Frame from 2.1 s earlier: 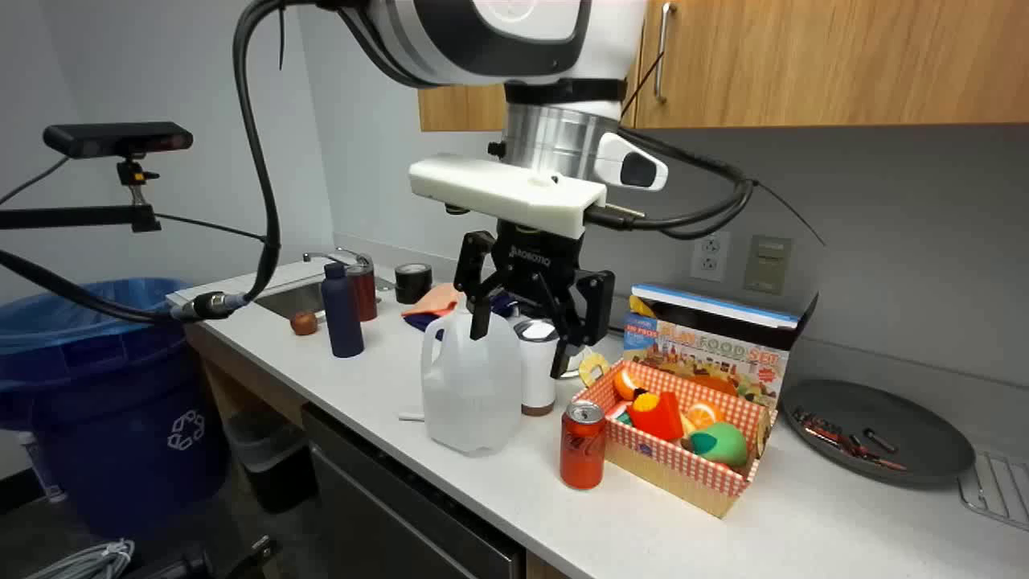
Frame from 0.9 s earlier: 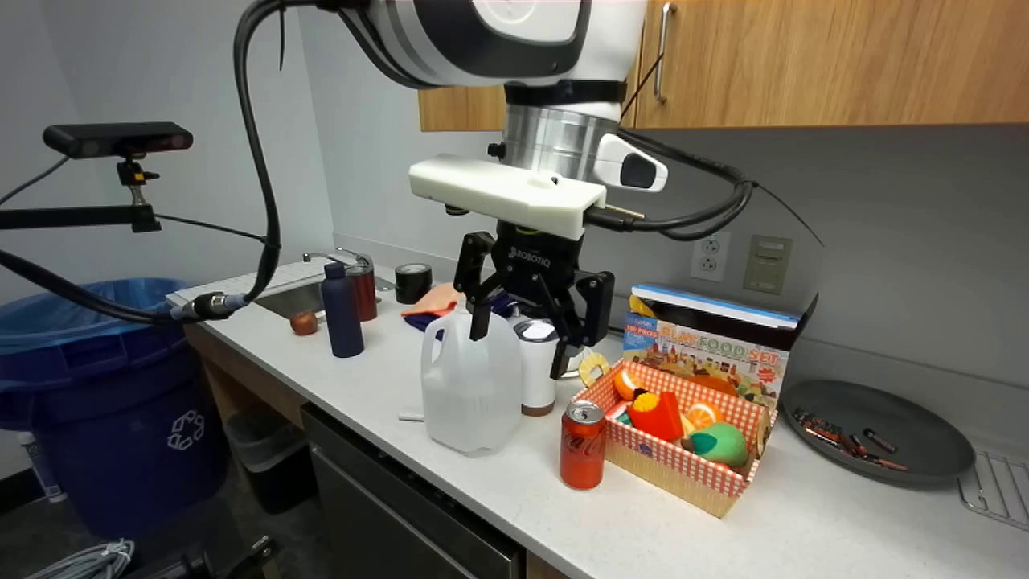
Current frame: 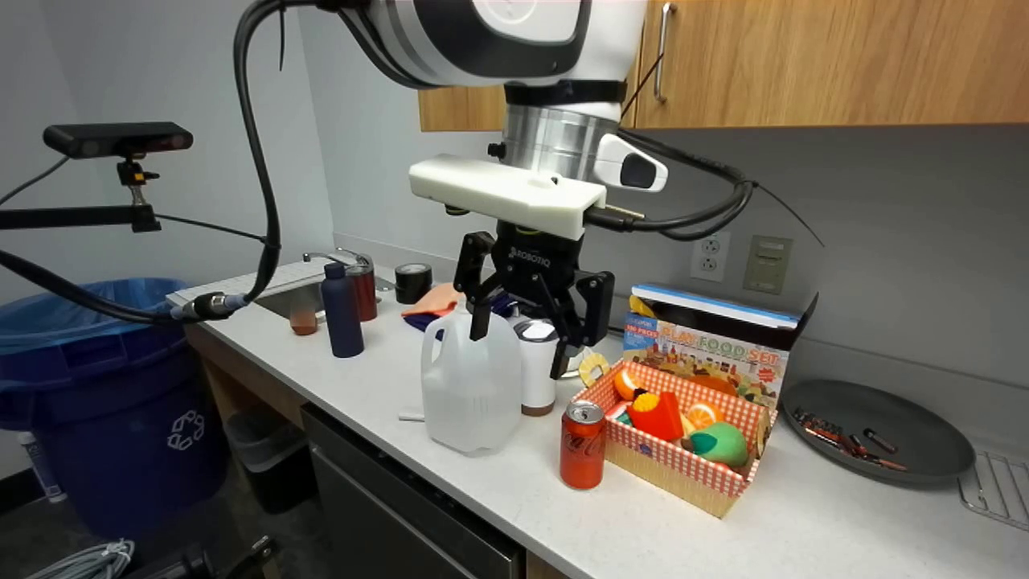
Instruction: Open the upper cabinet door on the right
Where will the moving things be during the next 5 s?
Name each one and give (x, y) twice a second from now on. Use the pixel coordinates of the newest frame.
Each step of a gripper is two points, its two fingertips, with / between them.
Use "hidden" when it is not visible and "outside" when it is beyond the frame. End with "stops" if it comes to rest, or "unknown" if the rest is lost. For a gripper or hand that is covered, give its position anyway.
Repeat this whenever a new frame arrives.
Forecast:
black two-finger gripper: (478, 336)/(556, 375) (473, 333)/(550, 370) (480, 305)/(555, 321) (493, 268)/(565, 265) (516, 231)/(585, 220) (520, 218)/(588, 206) (537, 159)/(600, 140) (576, 100)/(637, 73) (612, 71)/(671, 42) (622, 60)/(679, 33) (629, 50)/(683, 24)

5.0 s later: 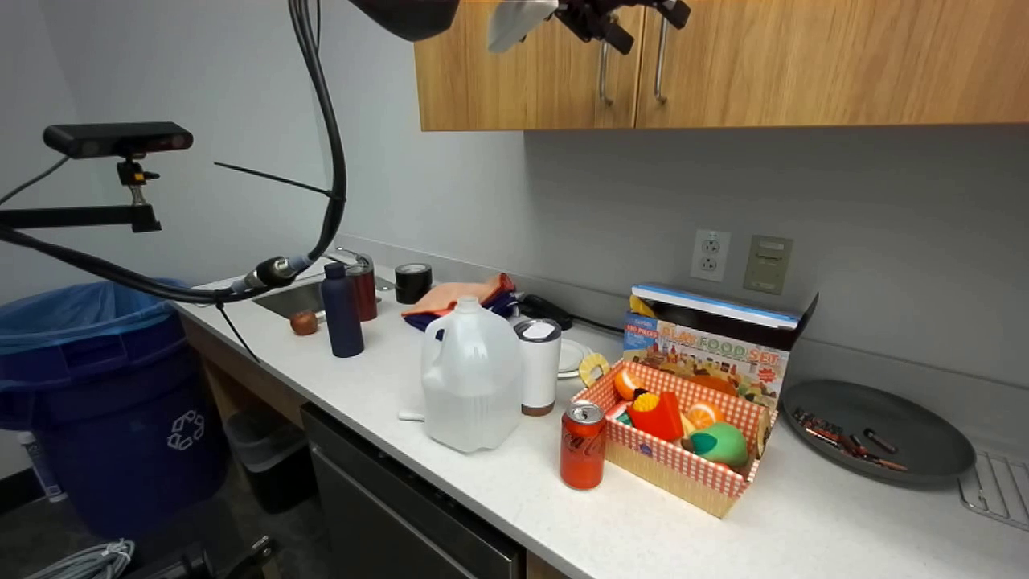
black two-finger gripper: (629, 50)/(683, 24) (632, 52)/(687, 23) (633, 55)/(688, 26) (639, 76)/(692, 53) (656, 80)/(709, 58) (665, 70)/(719, 42) (673, 66)/(729, 30) (678, 63)/(736, 19) (675, 62)/(732, 19) stops

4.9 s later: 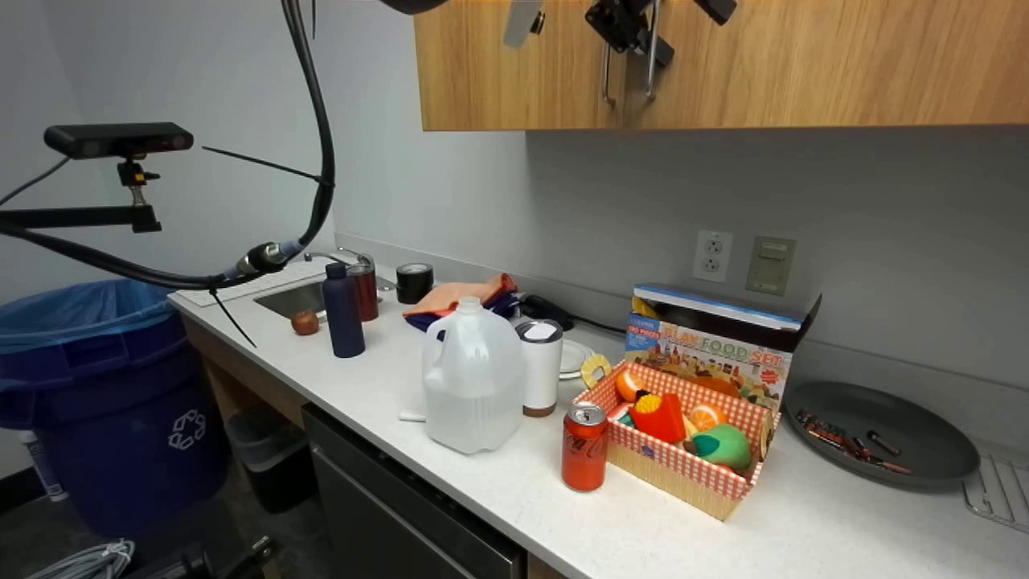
black two-finger gripper: (669, 61)/(727, 18) (668, 60)/(725, 24) (669, 60)/(722, 30) (667, 57)/(724, 26) (666, 56)/(725, 24) (664, 60)/(720, 34) (664, 60)/(719, 38) (664, 57)/(721, 37) (665, 55)/(723, 35) (667, 52)/(728, 32) (667, 50)/(731, 29)

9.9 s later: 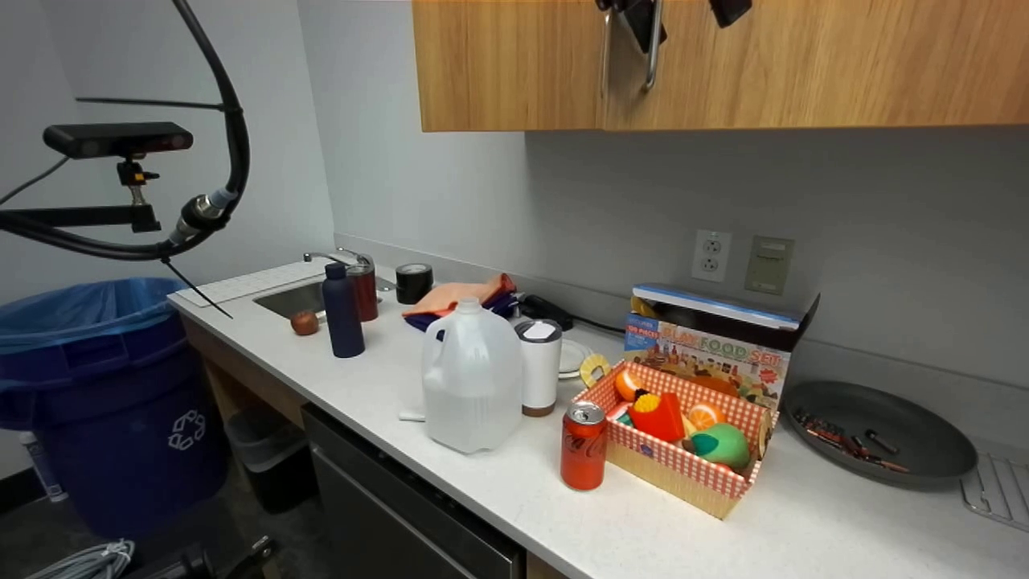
wooden cabinet door with metal handle: (804, 61) (805, 61) (816, 61) (866, 61) (933, 61) (927, 61) (921, 61) stops
black two-finger gripper: (658, 48)/(736, 21) (658, 45)/(744, 6) (664, 40)/(756, 0) outside outside outside outside outside outside outside outside

